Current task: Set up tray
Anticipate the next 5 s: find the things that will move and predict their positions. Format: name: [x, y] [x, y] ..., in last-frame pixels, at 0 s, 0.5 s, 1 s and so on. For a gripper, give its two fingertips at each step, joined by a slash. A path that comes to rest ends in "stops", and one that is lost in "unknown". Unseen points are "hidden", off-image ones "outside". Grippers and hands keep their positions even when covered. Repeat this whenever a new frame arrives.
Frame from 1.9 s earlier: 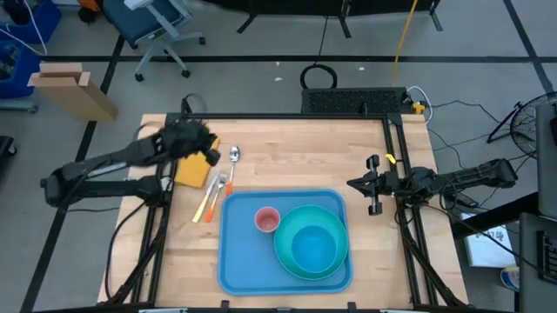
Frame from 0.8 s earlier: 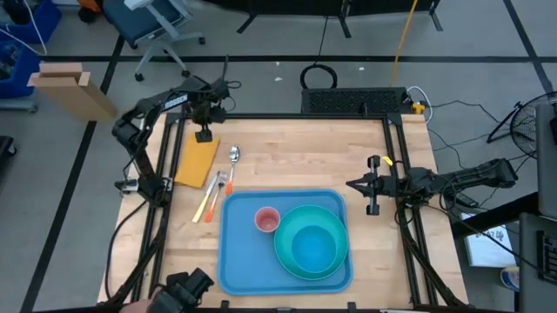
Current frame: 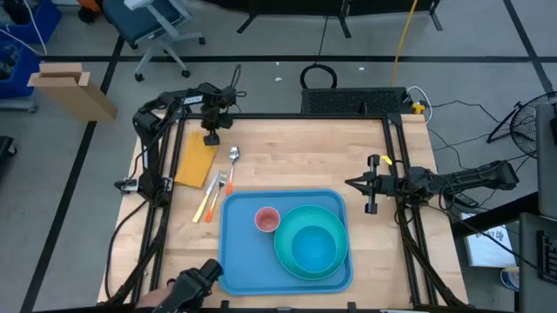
yellow folded napkin: [197, 160] [197, 157] [205, 146] [225, 139] [229, 182] [233, 240] [237, 271] [239, 258] [240, 251] [241, 245] [241, 245]
robot's left gripper: [207, 132]/[208, 145] [208, 141]/[208, 142] [209, 127]/[210, 128] [210, 127]/[210, 128] [216, 167]/[216, 167] [221, 218]/[221, 219] [235, 250]/[235, 251] [235, 227]/[235, 228] [240, 221]/[240, 228] [230, 217]/[229, 235] [231, 261]/[229, 269]

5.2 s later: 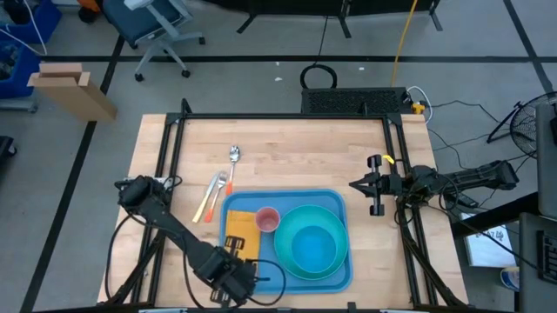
robot's left gripper: [234, 269]/[234, 270] [254, 239]/[254, 239] [277, 175]/[277, 175] [229, 154]/[229, 154] [223, 164]/[223, 164] [230, 163]/[230, 164] [233, 160]/[242, 166] [230, 164]/[238, 169] [232, 166]/[237, 169] [236, 167]/[237, 167] [234, 161]/[235, 161]

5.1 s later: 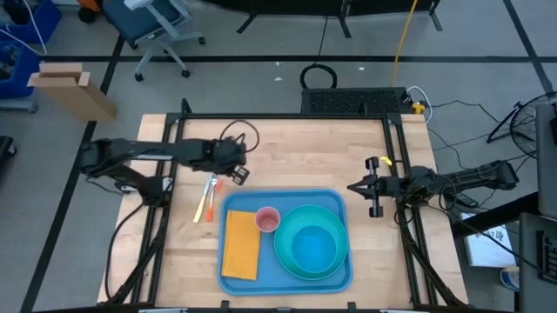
spoon with orange handle: [230, 169] [239, 214] [243, 234] [245, 242] stops
robot's left gripper: [233, 164]/[233, 165] [245, 211]/[245, 211] [254, 240]/[255, 240] [246, 238]/[246, 239] [245, 238]/[247, 238] [243, 238]/[250, 242] [207, 204]/[215, 208] [207, 195]/[215, 198] [213, 187]/[220, 190] [210, 190]/[217, 193] [209, 192]/[216, 195]

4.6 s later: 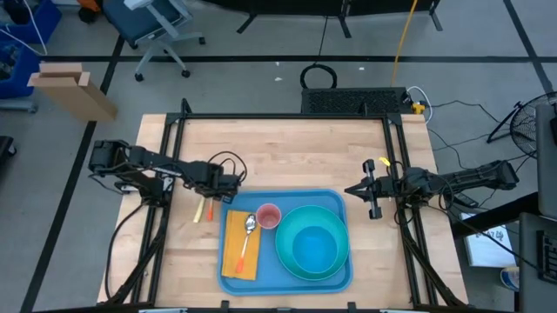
fork with orange handle: [212, 197] [213, 196] [218, 201] [231, 215] [238, 234] [236, 240] stops
robot's left gripper: [208, 190]/[215, 193] [210, 193]/[215, 195] [214, 194]/[214, 194] [231, 205]/[231, 205] [248, 233]/[249, 233] [248, 237]/[249, 237] [237, 240]/[238, 240] [238, 237]/[241, 238] [249, 244]/[252, 246] stops

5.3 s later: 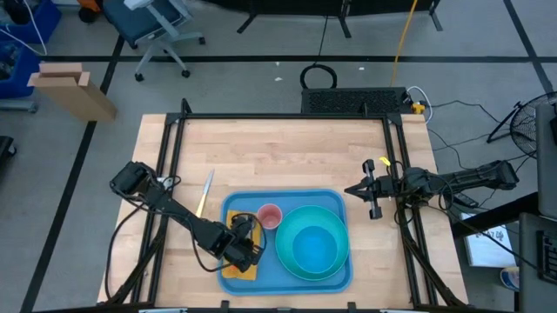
robot's left gripper: [247, 242]/[251, 245] [249, 239]/[254, 243] [245, 237]/[251, 241] [243, 238]/[248, 242] [241, 236]/[247, 240] [244, 239]/[249, 243] [246, 245]/[247, 245] [247, 244]/[250, 246] [250, 246]/[251, 247] [251, 247]/[252, 247] [256, 247]/[257, 247]

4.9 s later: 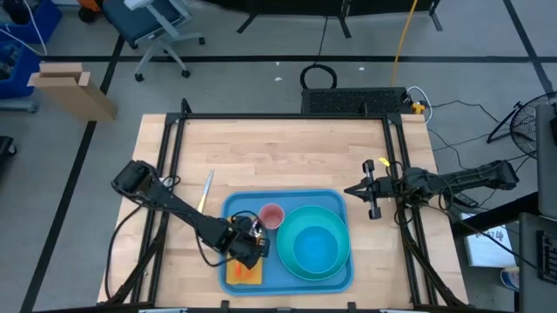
robot's left gripper: [255, 247]/[256, 247] [255, 249]/[255, 249] [254, 249]/[256, 249] [254, 250]/[257, 250] [250, 255]/[258, 256] [237, 242]/[244, 244] [238, 239]/[243, 242] [236, 240]/[244, 243] [235, 240]/[243, 244] [238, 243]/[239, 244] [240, 248]/[241, 249]

